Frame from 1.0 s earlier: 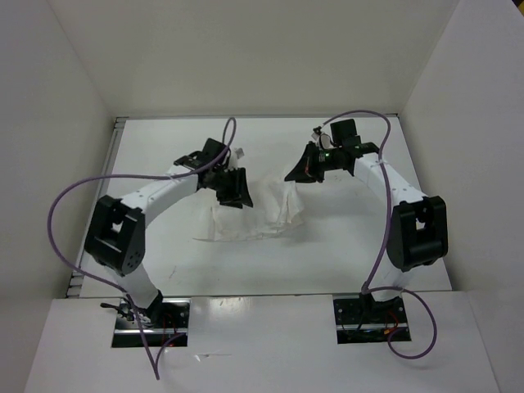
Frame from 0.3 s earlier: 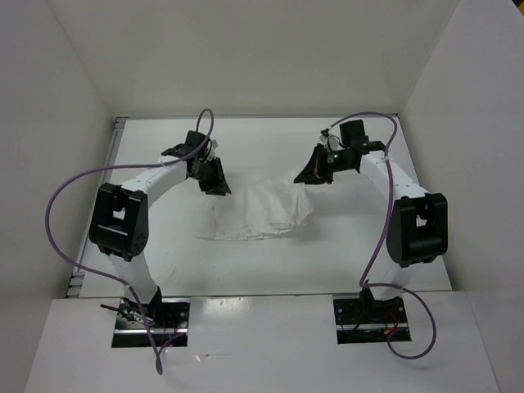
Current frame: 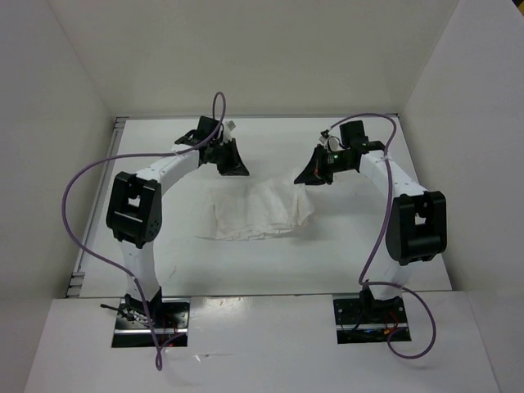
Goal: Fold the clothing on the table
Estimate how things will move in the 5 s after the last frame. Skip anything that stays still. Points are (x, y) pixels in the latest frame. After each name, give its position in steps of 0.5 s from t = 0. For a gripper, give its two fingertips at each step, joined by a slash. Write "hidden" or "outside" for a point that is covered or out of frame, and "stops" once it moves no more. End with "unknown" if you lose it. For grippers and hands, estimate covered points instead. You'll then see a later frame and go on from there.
white skirt: (257, 209) (256, 209) (255, 208) (255, 208) (255, 208) (253, 207) (244, 205) (235, 203) (229, 201) (235, 198) (240, 196)
robot's left gripper: (248, 174)/(248, 174) (262, 182)/(262, 182) (265, 186)/(265, 186) (264, 186)/(264, 186) (264, 175)/(264, 175) (264, 193)/(264, 193) (272, 193)/(272, 193) (226, 167)/(226, 167) (198, 197)/(198, 197) (198, 207)/(198, 207) (201, 218)/(201, 218)
robot's right gripper: (296, 182)/(296, 182) (295, 180)/(295, 180) (291, 174)/(291, 174) (287, 173)/(287, 173) (287, 173)/(287, 173) (284, 174)/(284, 174) (264, 178)/(264, 178) (251, 180)/(251, 180) (247, 174)/(247, 174) (259, 167)/(259, 167) (260, 169)/(260, 169)

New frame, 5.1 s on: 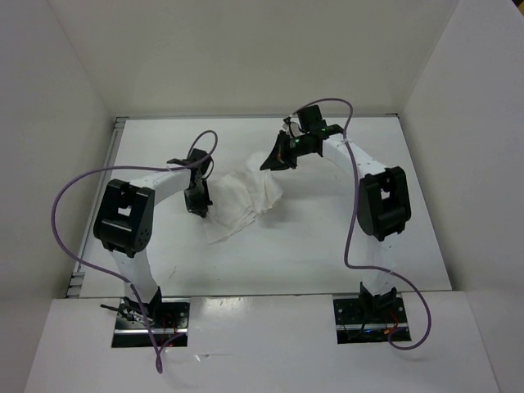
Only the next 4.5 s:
white skirt: (241, 196) (251, 197) (256, 198) (255, 199) stops
robot's left gripper: (204, 216)/(204, 216) (225, 202)/(225, 202) (226, 204)/(226, 204) (226, 205)/(226, 205) (218, 196)/(218, 196) (227, 161)/(227, 161) (236, 199)/(236, 199) (233, 217)/(233, 217) (219, 184)/(228, 181) (203, 223)/(214, 217)
robot's right gripper: (261, 169)/(261, 169) (269, 167)/(269, 167) (250, 176)/(250, 176) (239, 185)/(239, 185) (226, 181)/(231, 187) (252, 164)/(252, 164) (273, 187)/(273, 187) (280, 192)/(280, 192) (295, 162)/(297, 163) (303, 196)/(323, 208)

